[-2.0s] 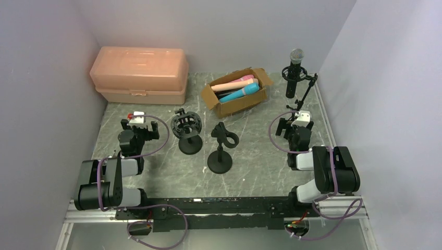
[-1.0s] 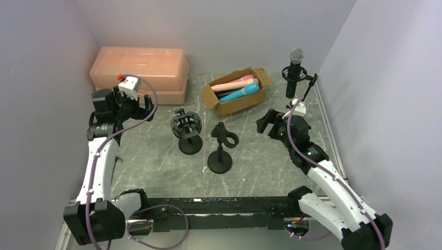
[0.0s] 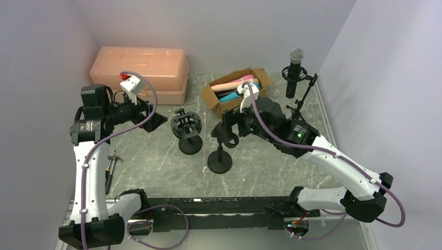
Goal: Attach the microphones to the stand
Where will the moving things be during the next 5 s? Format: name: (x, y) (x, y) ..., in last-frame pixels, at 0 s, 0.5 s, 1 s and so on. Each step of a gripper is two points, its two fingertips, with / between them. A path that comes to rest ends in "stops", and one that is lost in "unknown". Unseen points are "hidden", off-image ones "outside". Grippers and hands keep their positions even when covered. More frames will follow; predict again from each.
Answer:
black shock-mount stand: (187, 131) (187, 131) (188, 127) (177, 113) (158, 103) (155, 102) stops
black clip stand: (222, 148) (222, 148) (222, 148) (221, 148) (216, 139) (208, 113) (195, 101) stops
robot's left gripper: (154, 107)/(168, 118) (177, 102)/(189, 116) (183, 111)/(183, 111) (177, 100)/(177, 100) (155, 86)/(155, 86) (139, 67)/(159, 79) (137, 73)/(159, 84) (143, 92)/(163, 102) (140, 91)/(161, 102) (139, 92)/(160, 102) (139, 95)/(160, 106)
robot's right gripper: (220, 127)/(240, 116) (215, 138)/(232, 126) (219, 138)/(230, 129) (220, 135)/(228, 129) (206, 121)/(215, 115) (200, 95)/(209, 91) (188, 85)/(197, 81) (182, 85)/(200, 76) (214, 67)/(233, 62) (215, 97)/(226, 94) (215, 101)/(219, 100)

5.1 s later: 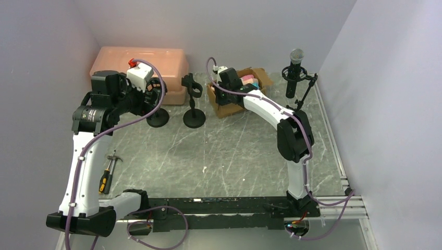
cardboard box: (238, 93) (233, 121) (225, 139) (218, 150) (216, 149) (207, 149) (197, 154) (190, 155) (182, 156) (175, 157) (173, 157)
blue microphone: (240, 93) (239, 123) (232, 142) (225, 154) (224, 153) (216, 149) (206, 152) (200, 153) (189, 153) (183, 156) (181, 156)
black microphone with silver head: hidden hidden hidden (219, 151) (217, 151) (207, 151) (197, 155) (191, 155) (181, 155) (177, 153) (175, 154)
peach microphone: (234, 85) (230, 115) (223, 133) (217, 144) (215, 143) (205, 144) (192, 150) (186, 152) (175, 152) (169, 153) (167, 153)
pink microphone: (234, 82) (228, 112) (221, 128) (215, 140) (214, 139) (205, 139) (189, 148) (180, 150) (171, 150) (162, 152) (161, 152)
gold microphone: hidden hidden hidden (228, 159) (226, 158) (219, 156) (210, 157) (205, 157) (195, 156) (188, 157) (186, 157)
robot's left gripper: (139, 96)/(160, 106) (145, 103)/(164, 114) (164, 127)/(178, 137) (192, 129)/(203, 140) (204, 136)/(208, 139) (194, 138)/(194, 138) (175, 145)/(183, 151) (170, 143)/(180, 148) (164, 144)/(164, 144) (156, 145)/(156, 145) (155, 146)/(155, 146)
robot's right gripper: (217, 102)/(218, 102) (219, 132)/(220, 131) (209, 177)/(214, 170) (228, 155)/(241, 153) (234, 153)/(245, 153) (225, 150)/(232, 150) (216, 144)/(220, 144) (209, 140)/(212, 140) (198, 140)/(208, 138) (185, 141)/(197, 139) (179, 151)/(191, 149)

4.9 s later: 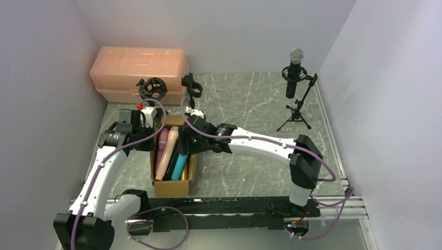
blue microphone: (182, 156) (179, 155) (191, 155) (205, 155) (219, 155) (209, 157) (199, 160) stops
black microphone with silver head: (175, 154) (173, 155) (174, 154) (175, 154) (176, 153) (176, 153) (176, 153) (175, 153) (173, 153) (174, 151) (199, 143)
robot's right gripper: (180, 151)/(192, 149) (175, 150)/(185, 147) (176, 139)/(183, 137) (216, 129)/(222, 128) (216, 147)/(222, 146) (208, 147)/(215, 147) (200, 147)/(209, 147) (176, 143)/(186, 142) (172, 148)/(182, 147) (170, 144)/(178, 144) (193, 125)/(199, 124)

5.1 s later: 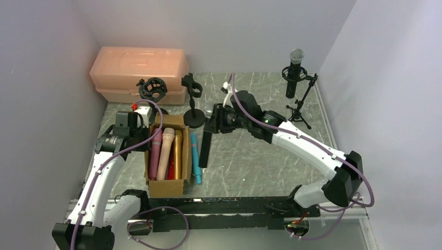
black microphone with silver head: (207, 140) (223, 155) (210, 152) (202, 155) (202, 155) (206, 154) (209, 154) (211, 154) (210, 154) (201, 156) (196, 157)
peach microphone: (165, 154) (165, 154) (165, 154) (165, 154) (165, 154) (170, 150) (190, 147) (229, 153) (226, 156) (216, 158) (210, 160)
robot's right gripper: (204, 129)/(211, 128) (218, 150)/(225, 149) (206, 144)/(216, 143) (182, 133)/(192, 132) (164, 152)/(175, 150) (160, 153)/(168, 152) (184, 129)/(190, 128) (228, 151)/(235, 151) (220, 151)/(227, 151) (209, 143)/(220, 144) (165, 145)/(176, 143)

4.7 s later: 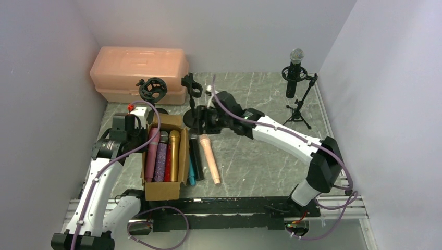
pink microphone: (152, 155) (152, 155) (151, 155) (175, 154) (199, 153) (221, 156) (222, 160) (218, 160) stops
robot's right gripper: (189, 133)/(200, 132) (160, 149)/(171, 148) (146, 148)/(157, 148) (150, 149)/(153, 148) (164, 131)/(168, 130) (221, 149)/(226, 148) (218, 150)/(224, 150) (204, 134)/(214, 134) (159, 142)/(170, 139) (155, 152)/(165, 149) (153, 154)/(158, 153)

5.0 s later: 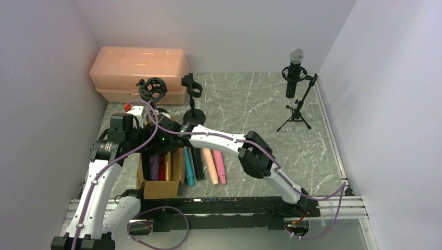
gold microphone: (168, 156) (169, 157) (170, 157) (170, 157) (169, 156) (168, 155) (176, 144) (220, 140) (234, 150) (228, 154) (226, 155)
robot's right gripper: (154, 154)/(158, 153) (167, 137)/(168, 137) (181, 141)/(189, 140) (162, 148)/(173, 145) (166, 153)/(177, 150) (165, 152)/(173, 151) (166, 134)/(173, 132) (213, 127)/(220, 126) (234, 143)/(240, 143) (223, 144)/(233, 144) (176, 138)/(187, 136)

